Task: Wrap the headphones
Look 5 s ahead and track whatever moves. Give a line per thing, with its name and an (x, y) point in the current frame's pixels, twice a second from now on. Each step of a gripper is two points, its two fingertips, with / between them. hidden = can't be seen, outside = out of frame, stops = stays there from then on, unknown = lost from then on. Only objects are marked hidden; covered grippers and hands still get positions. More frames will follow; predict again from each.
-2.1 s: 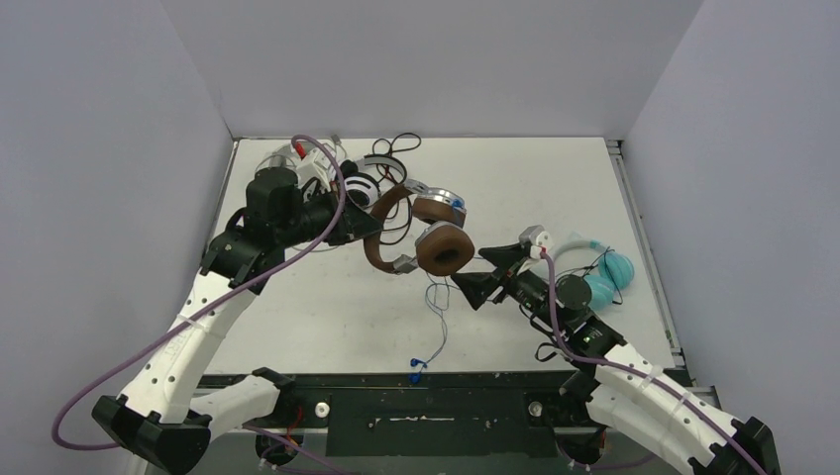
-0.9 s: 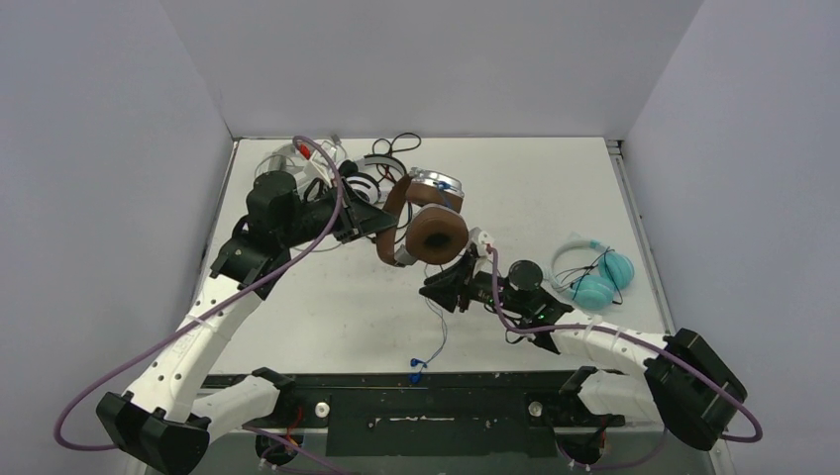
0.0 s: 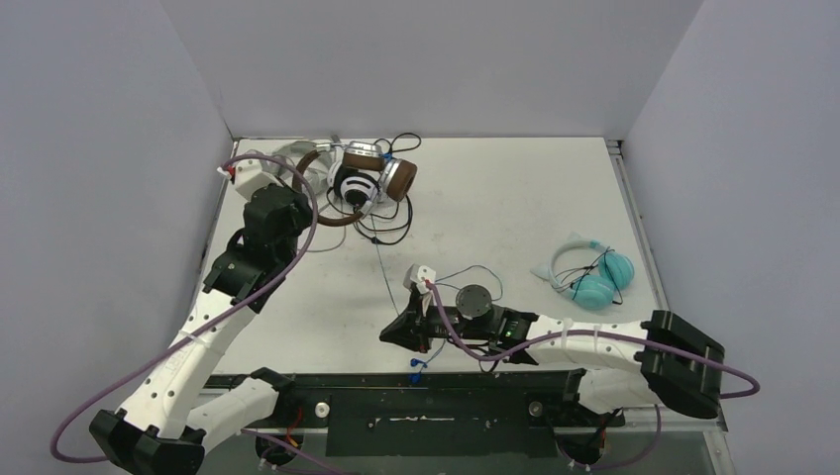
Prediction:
brown and silver headphones with blue cable: (357, 181) (378, 234) (396, 282) (405, 311) (416, 302) (438, 269) (452, 246) (455, 238) (443, 211) (413, 209) (401, 263)
robot's left gripper: (301, 196)/(303, 195) (304, 214)/(306, 214) (357, 239)/(358, 240) (382, 258)/(383, 260) (385, 255)/(387, 257) (395, 238)/(397, 239) (415, 232)/(416, 232) (420, 224)/(421, 224) (414, 214)/(416, 214) (348, 192)/(350, 192) (357, 222)/(359, 223)
robot's right gripper: (380, 335)/(380, 332) (399, 304)/(400, 301) (421, 262)/(423, 259) (453, 249)/(458, 246) (475, 258)/(480, 256) (452, 286)/(456, 282) (435, 289)/(449, 270) (444, 276)/(464, 259) (417, 281)/(418, 279) (397, 339)/(397, 337) (396, 309)/(397, 306)

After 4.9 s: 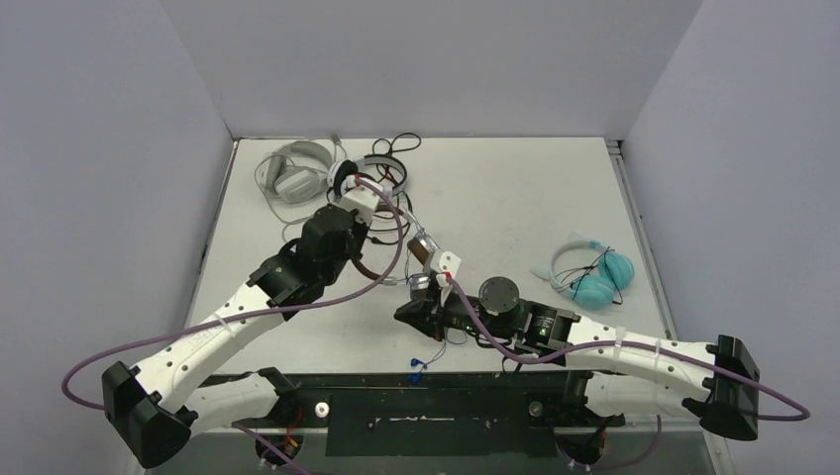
brown and silver headphones with blue cable: (400, 258) (407, 294) (426, 289) (446, 284) (464, 279) (471, 253) (474, 232) (464, 202) (439, 180) (405, 200) (395, 258)
robot's left gripper: (355, 220)/(357, 221) (374, 240)/(376, 242) (392, 253)/(393, 255) (406, 247)/(408, 248) (422, 239)/(424, 240) (432, 225)/(434, 225) (438, 207)/(439, 208) (426, 190)/(427, 190) (377, 173)/(379, 172) (331, 192)/(334, 192) (341, 232)/(343, 233)
robot's right gripper: (394, 314)/(396, 311) (428, 269)/(431, 267) (447, 262)/(450, 260) (472, 267)/(478, 264) (456, 271)/(469, 262) (446, 277)/(454, 268) (432, 281)/(443, 267) (415, 259)/(422, 251) (408, 294)/(409, 292) (403, 317)/(404, 315) (403, 295)/(404, 292)

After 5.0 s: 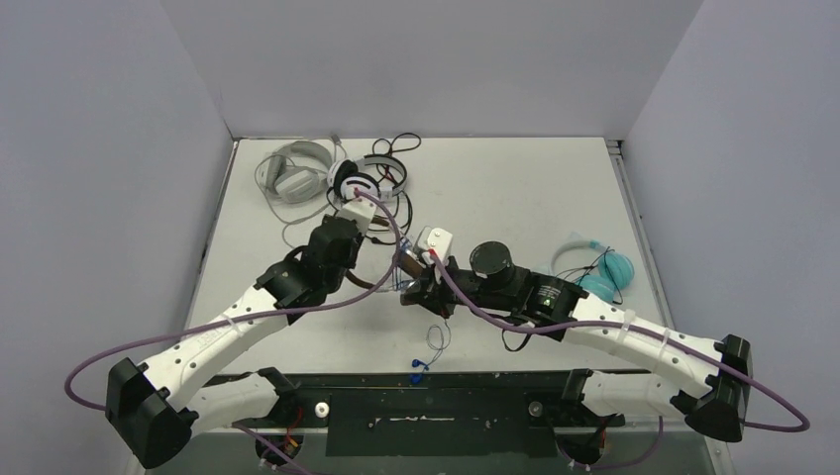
brown and silver headphones with blue cable: (394, 262) (397, 296) (410, 297) (439, 274) (452, 252) (460, 232) (463, 205) (444, 171) (429, 160) stops
robot's left gripper: (343, 233)/(345, 234) (359, 244)/(361, 246) (385, 252)/(387, 254) (390, 234)/(392, 236) (409, 228)/(411, 229) (414, 209)/(416, 209) (403, 181)/(405, 182) (380, 152)/(382, 152) (370, 155)/(373, 155) stops
robot's right gripper: (404, 295)/(405, 292) (421, 287)/(422, 284) (449, 262)/(452, 260) (452, 256)/(455, 254) (445, 253)/(447, 251) (437, 261)/(440, 257) (429, 283)/(433, 278) (422, 297)/(424, 292) (421, 304)/(424, 296) (416, 308)/(423, 293) (418, 299)/(419, 297)

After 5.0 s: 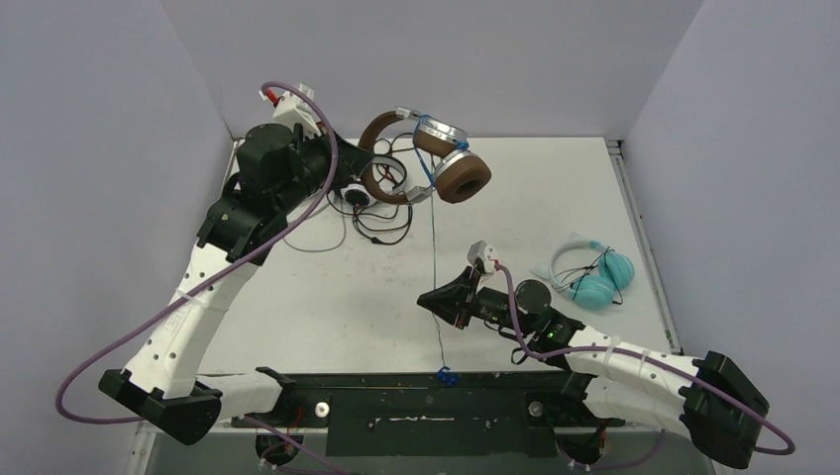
brown and silver headphones with blue cable: (425, 157) (395, 191) (389, 265) (398, 283) (410, 295) (423, 260) (434, 229) (437, 224) (441, 220) (444, 214) (436, 209)
robot's left gripper: (368, 154)/(370, 153) (340, 188)/(342, 187) (347, 227)/(348, 229) (372, 246)/(374, 248) (384, 245)/(386, 247) (381, 215)/(383, 216) (382, 191)/(384, 192) (386, 191)/(388, 192) (387, 188)/(390, 189) (392, 186)/(394, 186) (396, 178)/(399, 178)
robot's right gripper: (417, 299)/(419, 297) (415, 291)/(416, 288) (408, 283)/(409, 281) (431, 269)/(433, 266) (448, 270)/(455, 264) (447, 281)/(461, 267) (450, 285)/(472, 262) (449, 274)/(477, 247) (435, 277)/(452, 253) (434, 272)/(446, 252) (430, 277)/(432, 271)

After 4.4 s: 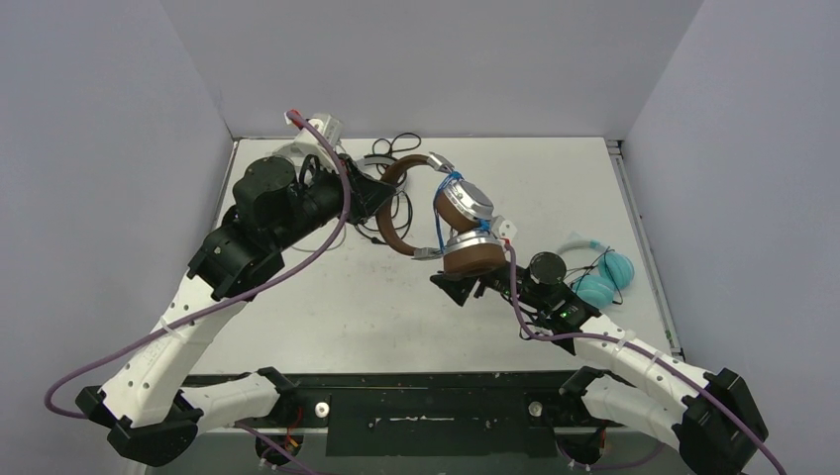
brown and silver headphones with blue cable: (445, 215) (437, 210) (429, 204) (418, 214) (434, 258) (438, 271) (445, 278) (459, 282) (473, 290) (478, 297) (481, 297)
robot's left gripper: (392, 186)/(394, 186) (395, 177)/(397, 178) (381, 189)/(383, 189) (367, 208)/(370, 208) (382, 243)/(384, 243) (391, 261)/(393, 262) (399, 269)/(401, 270) (414, 273)/(416, 273) (429, 279)/(440, 280) (387, 249)/(412, 247) (329, 263)/(363, 247)
robot's right gripper: (432, 274)/(448, 249) (431, 273)/(434, 266) (420, 312)/(421, 305) (418, 292)/(421, 286) (420, 259)/(425, 257) (414, 266)/(435, 261) (425, 265)/(447, 260) (449, 261)/(464, 258) (463, 281)/(483, 276) (442, 315)/(453, 308) (412, 306)/(414, 305)

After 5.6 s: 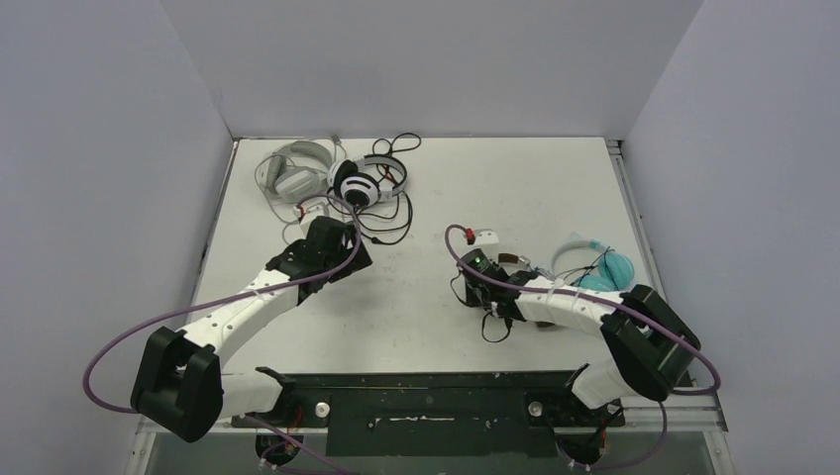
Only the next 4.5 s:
brown and silver headphones with blue cable: (528, 290) (553, 287) (574, 285) stops
teal cat-ear headphones: (591, 273) (618, 271) (640, 269) stops
black and white headphones: (367, 181) (367, 181) (367, 181) (367, 181) (367, 181) (367, 181) (367, 181) (367, 181) (388, 204) (403, 261)
robot's left gripper: (331, 273)/(366, 258) (337, 271)/(371, 257) (338, 266)/(373, 254) (333, 260)/(367, 245) (309, 222)/(342, 203) (279, 178)/(312, 160) (319, 166)/(354, 163) (365, 174)/(396, 188) (396, 201)/(410, 207) (422, 286)/(434, 291)
robot's right gripper: (473, 288)/(475, 288) (534, 272)/(536, 273) (504, 266)/(519, 266) (470, 281)/(505, 273) (473, 281)/(508, 273) (468, 278)/(501, 269) (462, 285)/(493, 274) (461, 287)/(491, 275) (462, 288)/(493, 275) (471, 278)/(505, 272)

